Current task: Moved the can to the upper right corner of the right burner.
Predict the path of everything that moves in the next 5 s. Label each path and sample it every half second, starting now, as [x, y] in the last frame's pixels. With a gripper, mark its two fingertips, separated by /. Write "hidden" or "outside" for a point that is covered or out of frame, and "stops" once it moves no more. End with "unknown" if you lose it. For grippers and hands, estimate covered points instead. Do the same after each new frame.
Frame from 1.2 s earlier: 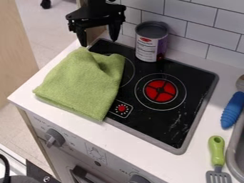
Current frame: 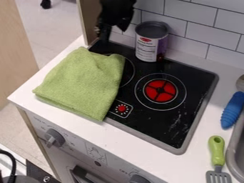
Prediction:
purple and white can: [152, 42] [155, 43] [164, 48] [173, 57] [182, 65] [192, 73] [195, 75] stops
black robot gripper: [104, 44]/[124, 31] [119, 46]/[138, 34] [126, 52]/[147, 42] [128, 61]/[153, 53] [131, 69]/[158, 62] [135, 76]/[165, 69] [126, 69]/[156, 61] [104, 51]/[133, 46] [86, 56]/[119, 54] [89, 72]/[127, 73] [102, 80]/[141, 80]

